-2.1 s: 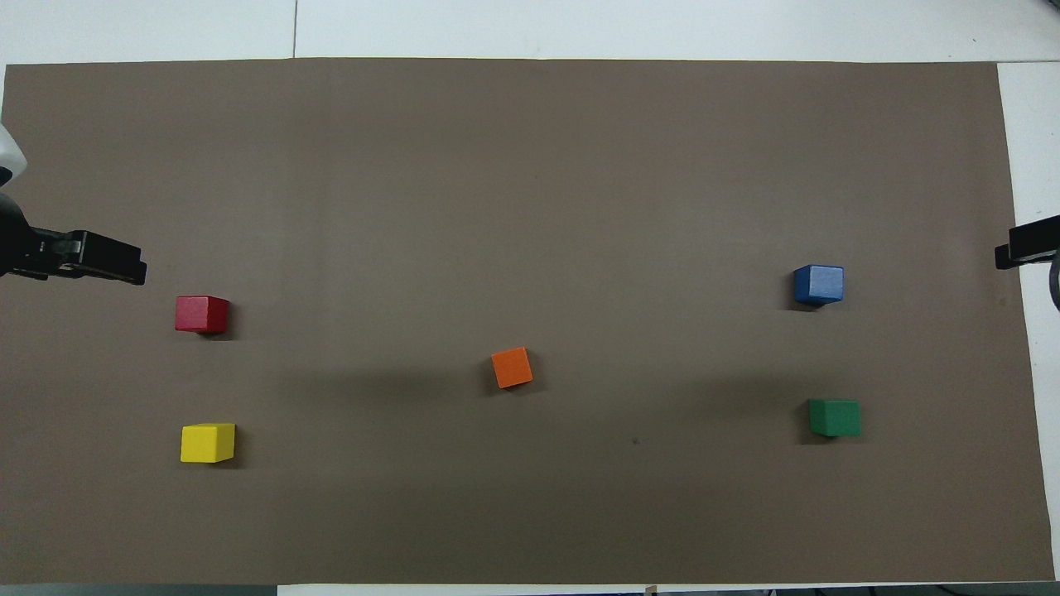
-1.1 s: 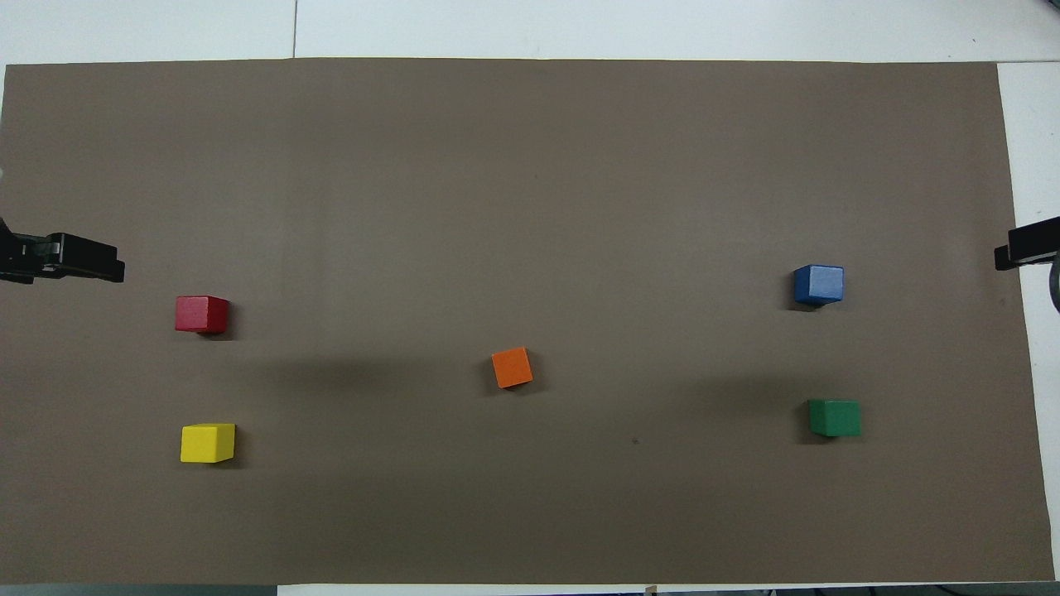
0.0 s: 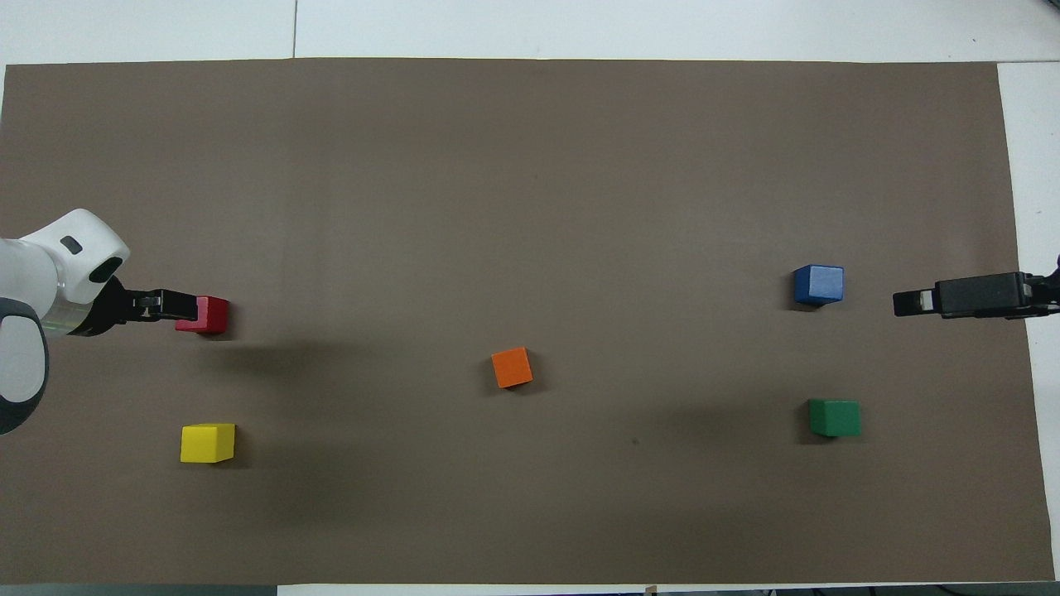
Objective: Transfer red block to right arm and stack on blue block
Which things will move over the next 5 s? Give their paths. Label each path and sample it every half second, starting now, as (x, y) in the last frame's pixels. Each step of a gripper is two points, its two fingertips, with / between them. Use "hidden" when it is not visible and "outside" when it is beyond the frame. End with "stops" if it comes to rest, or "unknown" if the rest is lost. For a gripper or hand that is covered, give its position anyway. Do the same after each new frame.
red block: (202, 315) (202, 315) (202, 315) (202, 315) (197, 311) (172, 279) (217, 269) (254, 261) (309, 256) (315, 249) (321, 253)
robot's left gripper: (190, 310)/(123, 314) (203, 316)/(139, 319) (210, 321)/(148, 323) (217, 314)/(157, 314) (213, 315)/(179, 315) (187, 271)/(151, 283) (232, 247)/(204, 280) (263, 235)/(244, 284) (312, 225)/(301, 281) (321, 219)/(311, 280) (324, 222)/(314, 284)
robot's right gripper: (942, 306)/(897, 303) (873, 330)/(866, 334) (807, 332)/(823, 338) (725, 336)/(759, 338) (642, 346)/(683, 339) (584, 352)/(626, 340) (547, 349)/(595, 341) (515, 332)/(560, 325) (463, 306)/(499, 302) (411, 289)/(443, 285) (369, 267)/(403, 262)

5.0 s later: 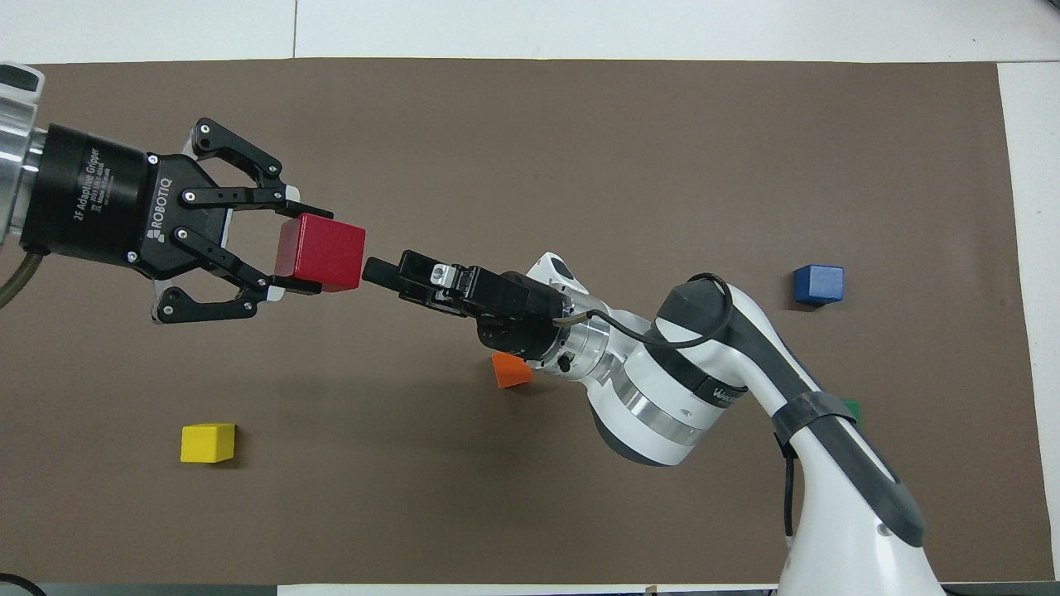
red block: (321, 253) (331, 256) (330, 255) (326, 250) (331, 238) (379, 204) (462, 154) (556, 146) (648, 167) (732, 196) (820, 210)
robot's left gripper: (324, 222)/(314, 284) (337, 226)/(327, 288) (337, 224)/(327, 287) (330, 220)/(321, 283) (321, 189)/(307, 300) (322, 187)/(308, 299) (310, 190)/(297, 301) (234, 202)/(199, 295) (154, 222)/(77, 279) (121, 246)/(30, 265) (130, 258)/(38, 274)
robot's right gripper: (367, 267)/(402, 261) (338, 260)/(369, 253) (323, 252)/(342, 247) (317, 248)/(335, 242) (316, 242)/(333, 235) (368, 200)/(386, 190) (453, 148)/(475, 128) (533, 144)/(549, 118) (643, 166)/(644, 146) (730, 191)/(714, 183) (837, 195)/(802, 201)

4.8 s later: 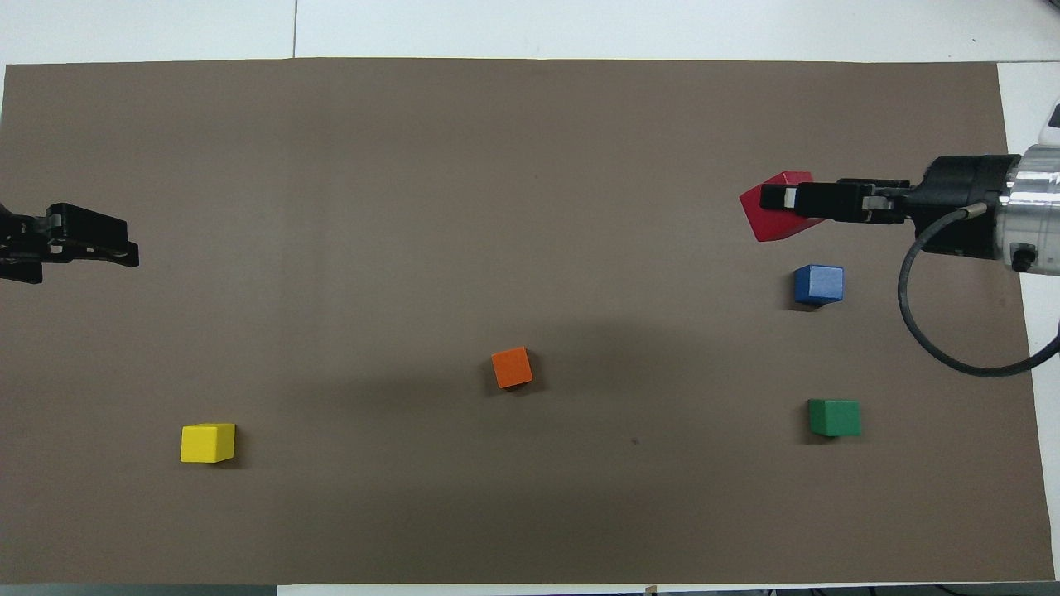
red block: (782, 207) (861, 214) (904, 218) (876, 220) (847, 246) (852, 262) (842, 267) (833, 272) stops
robot's left gripper: (127, 255)/(36, 271) (130, 263)/(39, 279) (131, 267)/(42, 284) (117, 272)/(23, 285) (113, 276)/(18, 288) (129, 284)/(34, 294) (132, 290)/(38, 295) (135, 272)/(41, 275) (140, 259)/(49, 263) (146, 260)/(56, 264) (150, 261)/(60, 265)
robot's right gripper: (789, 196)/(762, 195) (882, 199)/(840, 209) (926, 205)/(879, 214) (890, 208)/(847, 213) (862, 238)/(823, 240) (864, 255)/(826, 253) (850, 263)/(813, 261) (850, 264)/(813, 262) (851, 265)/(814, 261) (861, 266)/(809, 261) (873, 262)/(809, 256)

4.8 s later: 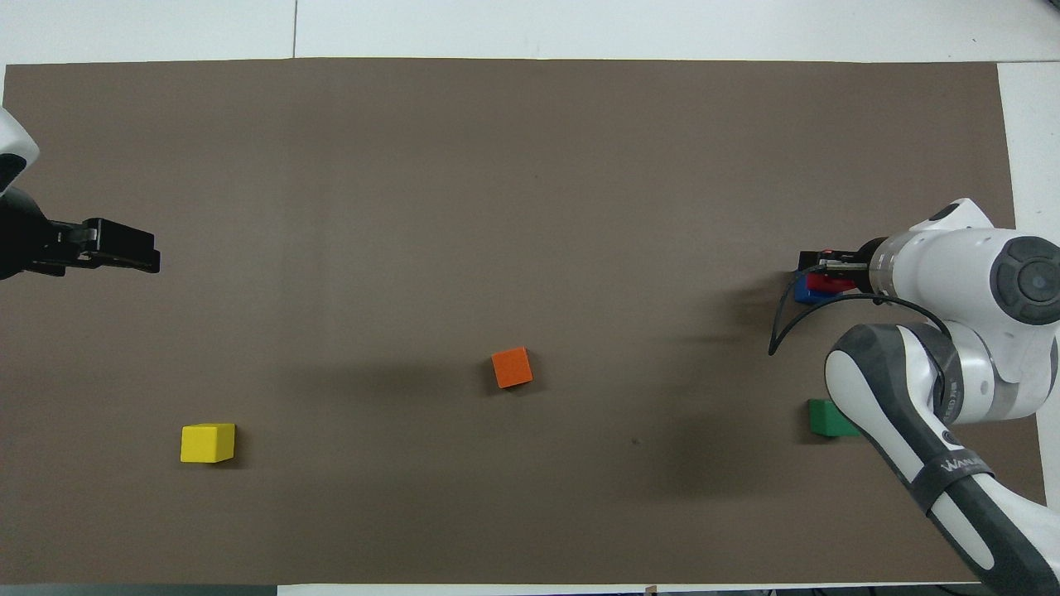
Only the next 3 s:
robot's right gripper: (863, 265)/(808, 260) (913, 252)/(842, 246) (998, 269)/(911, 272) outside/(966, 293) outside/(967, 277) outside/(968, 247) outside/(966, 247)

